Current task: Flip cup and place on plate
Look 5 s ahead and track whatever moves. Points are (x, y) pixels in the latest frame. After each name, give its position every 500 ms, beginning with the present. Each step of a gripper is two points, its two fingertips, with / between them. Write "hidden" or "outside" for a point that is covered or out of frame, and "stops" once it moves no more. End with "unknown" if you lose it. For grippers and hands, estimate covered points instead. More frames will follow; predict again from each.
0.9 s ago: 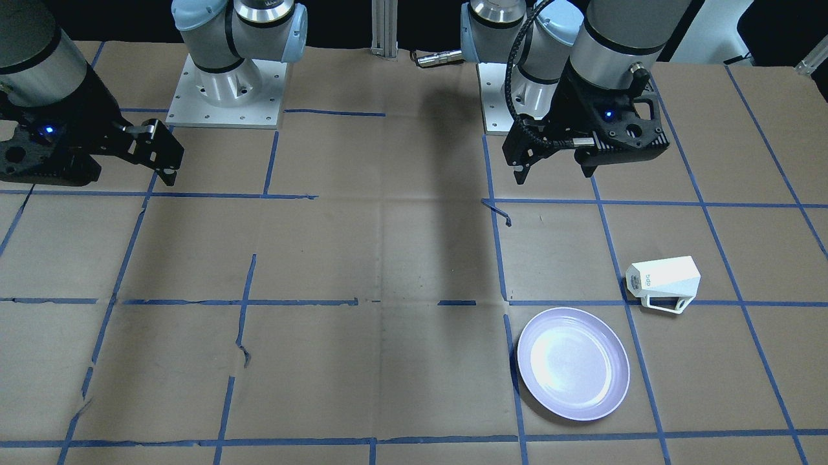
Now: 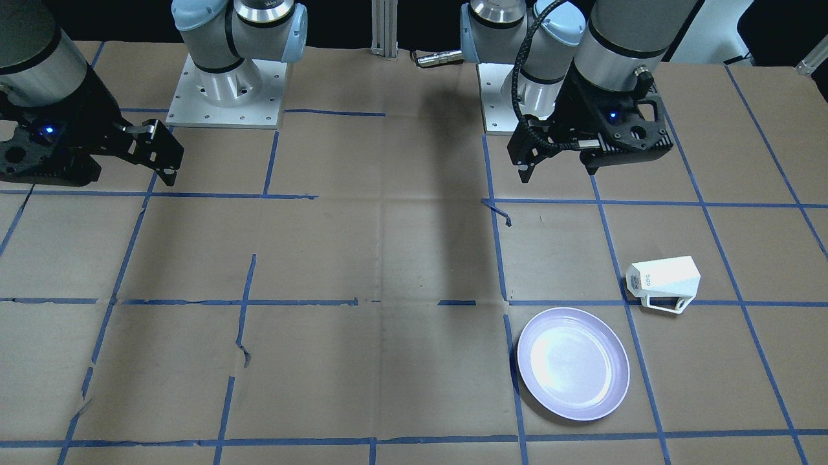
white faceted cup: (664, 282) (664, 282) (664, 282) (664, 282) (664, 282) (664, 282) (664, 282) (664, 282) (664, 282) (671, 275) (687, 261)
robot's left gripper: (587, 173)/(526, 180) (672, 197)/(614, 204) (813, 211)/(755, 211) outside/(808, 198) (814, 242)/(793, 231) (752, 278)/(755, 262) (706, 285)/(718, 265) (683, 281)/(699, 262) (679, 281)/(695, 262) (677, 274)/(684, 266) (690, 263)/(691, 263)

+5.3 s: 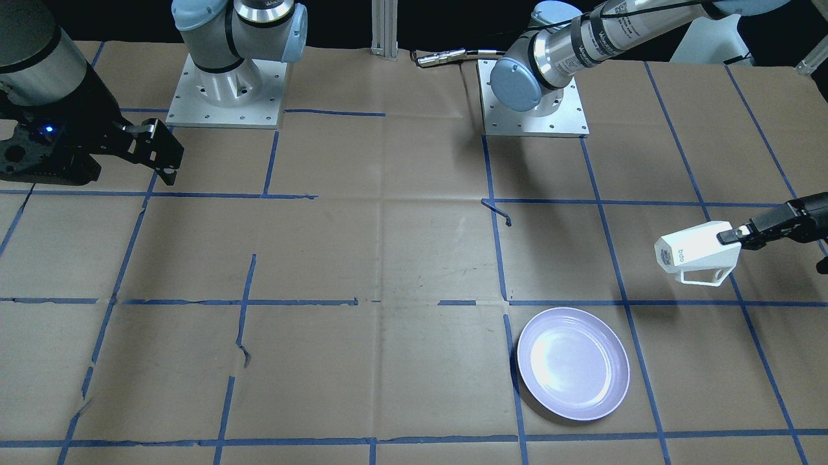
white faceted cup: (697, 252) (713, 245) (728, 239) (674, 265) (615, 296) (610, 323) (603, 334) (596, 337) (589, 339) stops
robot's left gripper: (718, 239)/(719, 238) (749, 204)/(749, 203) (742, 223)/(742, 223) (672, 266)/(670, 266) (592, 278)/(589, 279) (580, 310)/(578, 310) (580, 332)/(578, 332) (574, 338)/(572, 338) (599, 331)/(562, 332) (597, 278)/(540, 283) (568, 210)/(508, 214)

